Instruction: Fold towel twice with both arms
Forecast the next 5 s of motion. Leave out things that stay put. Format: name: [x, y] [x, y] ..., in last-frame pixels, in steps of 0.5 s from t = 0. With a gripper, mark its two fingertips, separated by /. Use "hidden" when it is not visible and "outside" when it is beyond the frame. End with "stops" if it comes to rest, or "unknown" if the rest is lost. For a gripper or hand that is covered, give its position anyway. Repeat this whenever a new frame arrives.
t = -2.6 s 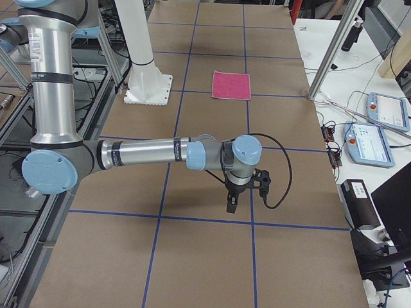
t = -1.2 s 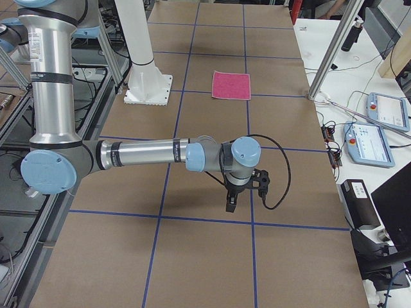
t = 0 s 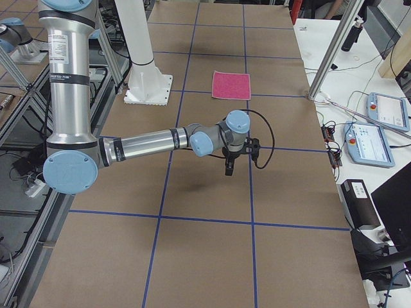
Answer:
robot's left gripper: outside outside/[232, 4] [234, 11]/[235, 15] [235, 17]/[236, 21] [236, 20]/[238, 24] stops
robot's right gripper: [229, 157]/[228, 175] [230, 126]/[226, 141] [225, 101]/[220, 114] [220, 90]/[213, 100] [219, 89]/[212, 98] [218, 89]/[211, 97] [217, 91]/[210, 98] [216, 93]/[210, 99] [215, 94]/[210, 99] [213, 96]/[212, 96] [215, 96]/[215, 96]

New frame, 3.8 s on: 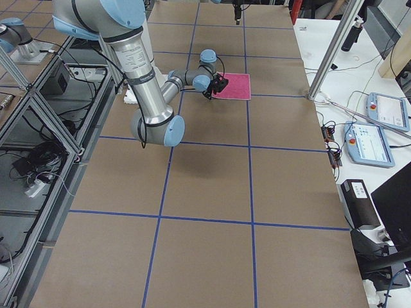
pink and grey towel: [231, 86] [232, 86] [233, 86] [232, 88] [230, 89] [228, 91] [225, 92] stops
robot's left gripper: [236, 20]/[237, 24] [236, 20]/[237, 24] [236, 20]/[237, 24] [237, 24]/[239, 28] [237, 35]/[240, 39] [230, 48]/[235, 52] [219, 60]/[224, 65] [210, 68]/[214, 73] [205, 72]/[208, 76] [204, 74]/[207, 77] [203, 76]/[205, 79]
robot's right gripper: [215, 93]/[210, 99] [214, 95]/[211, 98] [213, 96]/[213, 96] [216, 97]/[216, 97] [214, 98]/[214, 98] [207, 98]/[207, 98] [204, 98]/[204, 98] stops

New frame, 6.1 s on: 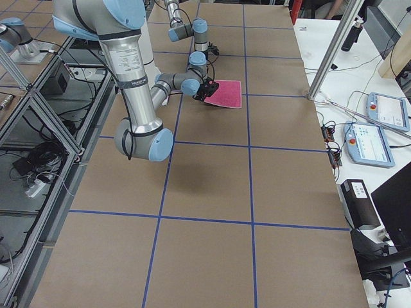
robot's left gripper: [203, 77]/[205, 79] [204, 78]/[205, 79] [205, 79]/[205, 79] [205, 76]/[205, 76] [204, 76]/[204, 76] [204, 76]/[204, 76] [204, 76]/[205, 76] [215, 72]/[215, 72] [223, 74]/[223, 74] [228, 75]/[228, 75] [232, 75]/[232, 75]
robot's right gripper: [203, 100]/[203, 100] [203, 100]/[203, 100] [203, 100]/[203, 100] [203, 98]/[203, 98] [202, 98]/[202, 98] [200, 97]/[200, 97] [201, 98]/[201, 98] [211, 97]/[211, 97] [220, 97]/[220, 97] [228, 99]/[228, 99] [233, 99]/[233, 99]

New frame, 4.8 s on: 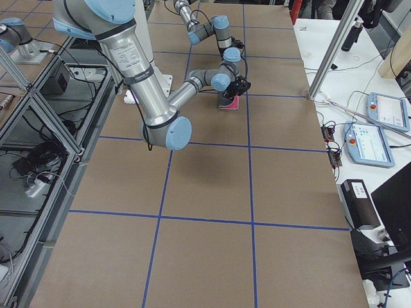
robot's left gripper: [231, 75]/[231, 75] [233, 75]/[233, 75] [233, 76]/[233, 76] [235, 77]/[235, 77] [235, 77]/[235, 77] [233, 73]/[240, 76] [233, 70]/[241, 73] [234, 67]/[241, 70] stops
robot's right gripper: [232, 99]/[232, 99] [234, 99]/[234, 99] [235, 101]/[235, 101] [235, 100]/[235, 100] [236, 101]/[235, 101] [240, 97]/[233, 102] [237, 93]/[226, 101] [231, 97]/[221, 103] [229, 101]/[221, 105] [229, 102]/[221, 106] [226, 104]/[222, 106]

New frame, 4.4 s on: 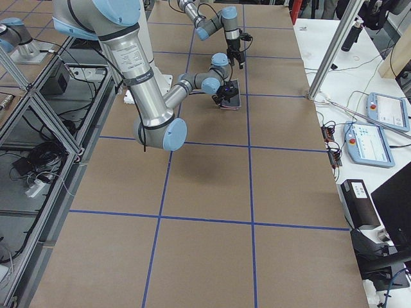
pink and grey towel: [230, 94] [230, 94] [229, 94] [227, 94] [220, 93] [214, 92] [209, 92] stops
robot's left gripper: [234, 66]/[242, 68] [234, 66]/[242, 69] [234, 66]/[242, 69] [234, 65]/[242, 68] [236, 63]/[244, 65] [238, 60]/[246, 62] [237, 60]/[245, 63] [233, 62]/[241, 65] [223, 69]/[229, 73] [218, 74]/[223, 77] [217, 77]/[221, 80]
robot's right gripper: [229, 102]/[221, 106] [227, 103]/[222, 106] [224, 104]/[224, 104] [222, 100]/[222, 100] [214, 94]/[214, 95] [199, 90]/[198, 90] [193, 87]/[193, 87] [207, 79]/[196, 85] [222, 81]/[210, 90] [225, 85]/[213, 94] [225, 87]/[213, 95]

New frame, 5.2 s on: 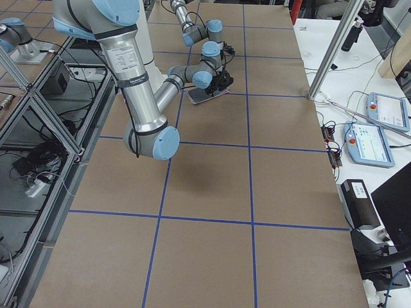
pink and grey towel: [207, 92] [207, 92] [208, 92] [209, 91] [210, 91] [216, 90] [219, 90] [221, 91] stops
robot's left gripper: [217, 77]/[221, 80] [218, 78]/[221, 81] [219, 80]/[221, 82] [220, 81]/[221, 82] [223, 80]/[223, 80] [232, 81]/[232, 81] [241, 83]/[242, 83] [242, 78]/[245, 81] [230, 72]/[236, 75] [217, 78]/[221, 81] [210, 81]/[213, 83]

